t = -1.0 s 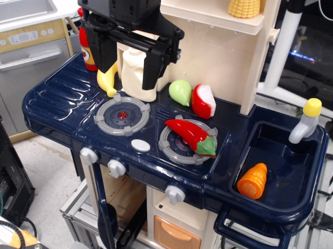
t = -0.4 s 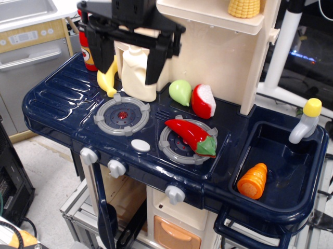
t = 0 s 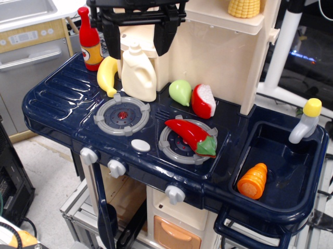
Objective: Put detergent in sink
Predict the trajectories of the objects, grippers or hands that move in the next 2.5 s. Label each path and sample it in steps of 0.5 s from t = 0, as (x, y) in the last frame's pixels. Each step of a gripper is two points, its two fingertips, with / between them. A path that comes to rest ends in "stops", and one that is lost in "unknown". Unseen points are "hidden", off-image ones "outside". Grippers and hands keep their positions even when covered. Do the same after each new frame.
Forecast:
black robot gripper: (116, 59)/(161, 56) (105, 63)/(141, 52) (101, 58)/(135, 45) (111, 65)/(145, 51) (117, 70)/(148, 56) (122, 81)/(145, 69)

